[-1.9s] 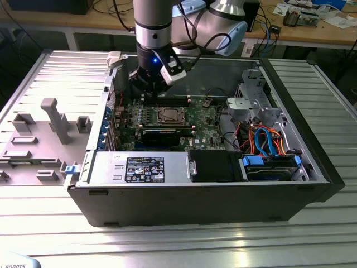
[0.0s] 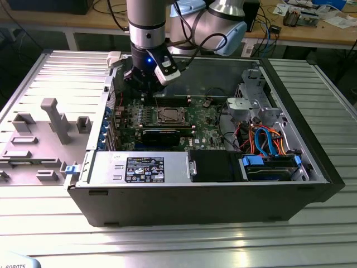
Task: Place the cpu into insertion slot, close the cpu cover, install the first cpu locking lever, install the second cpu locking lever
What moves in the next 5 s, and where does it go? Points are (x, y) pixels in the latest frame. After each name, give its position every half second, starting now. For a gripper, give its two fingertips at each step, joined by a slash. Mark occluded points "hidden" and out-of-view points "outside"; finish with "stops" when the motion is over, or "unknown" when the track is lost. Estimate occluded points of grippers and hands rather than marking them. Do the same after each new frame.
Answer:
metal cpu locking lever: (156, 102) (156, 102) (156, 102) (156, 102) (156, 102) (157, 101) (157, 101) (158, 101) (159, 101) (163, 101) (166, 101)
gripper: (150, 101)/(150, 101) (149, 100)/(149, 100) (149, 98)/(149, 98) (150, 97)/(150, 97) (152, 95)/(152, 95) (154, 95)/(153, 95) (154, 95)/(154, 95) (155, 95)/(154, 95) (155, 95)/(155, 95) (158, 95)/(157, 95) (158, 95)/(158, 95)

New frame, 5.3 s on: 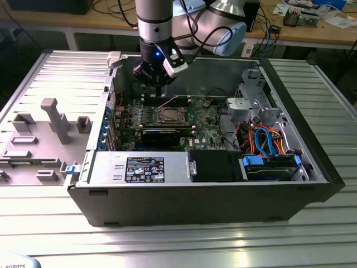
gripper: (159, 95)/(158, 95) (159, 95)/(158, 95) (159, 96)/(159, 96) (161, 96)/(160, 96) (164, 97)/(164, 97) (167, 98)/(166, 98) (167, 99)/(167, 99) (168, 99)/(167, 99) (169, 99)/(169, 99) stops

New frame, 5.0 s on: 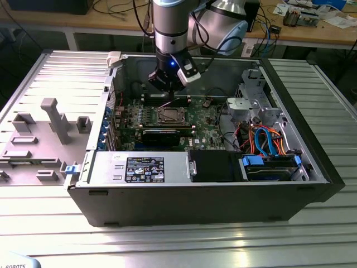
gripper: (171, 100)/(171, 100) (171, 100)/(171, 100) (174, 101)/(174, 101) (175, 103)/(175, 103) (176, 105)/(175, 105) (176, 106)/(176, 106) (176, 105)/(176, 105) (176, 106)/(176, 106) (176, 107)/(176, 107) (176, 105)/(176, 105) (176, 103)/(176, 103)

